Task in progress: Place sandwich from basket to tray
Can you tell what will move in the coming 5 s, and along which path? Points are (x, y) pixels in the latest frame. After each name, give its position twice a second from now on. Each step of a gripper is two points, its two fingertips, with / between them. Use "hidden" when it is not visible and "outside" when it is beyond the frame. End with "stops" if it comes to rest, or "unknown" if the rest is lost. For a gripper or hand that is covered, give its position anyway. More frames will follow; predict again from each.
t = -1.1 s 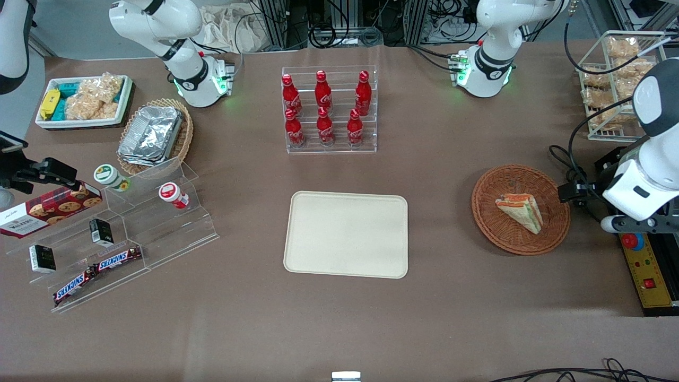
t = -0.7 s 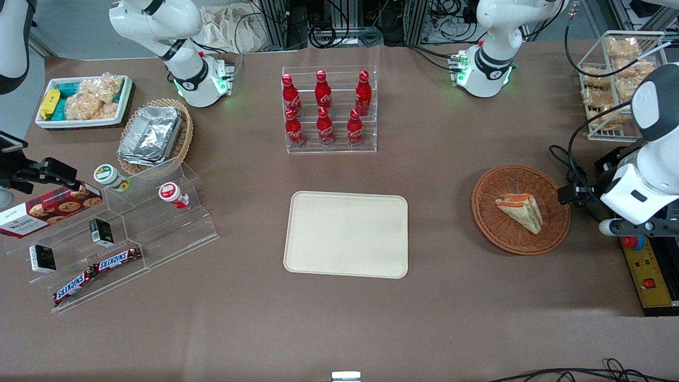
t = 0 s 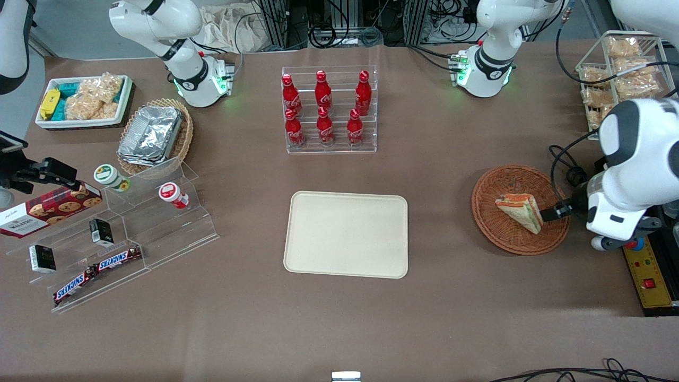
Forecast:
wrapped triangular sandwich: (521, 211) (521, 211) (521, 211) (521, 211) (521, 211) (521, 210) (527, 210) (510, 207) (454, 208) (416, 213) hidden
gripper: (547, 220)/(578, 206) (534, 226)/(554, 205) (534, 221)/(552, 200) (530, 219)/(546, 198) (525, 218)/(541, 197) (521, 217)/(534, 199) (527, 212)/(531, 207) (521, 208)/(525, 204) (450, 200)/(455, 197) (402, 222)/(407, 221) (394, 226)/(399, 226)

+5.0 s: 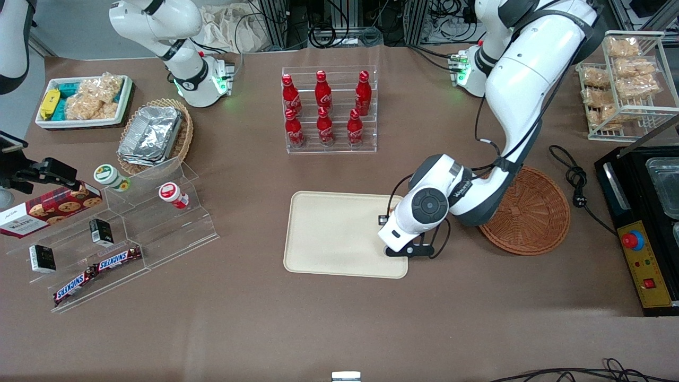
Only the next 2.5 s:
gripper: (394, 226)/(399, 226) (386, 228)/(392, 228) (380, 233)/(407, 232) (440, 205)/(476, 197) (508, 178)/(546, 167) (507, 170)/(544, 162)

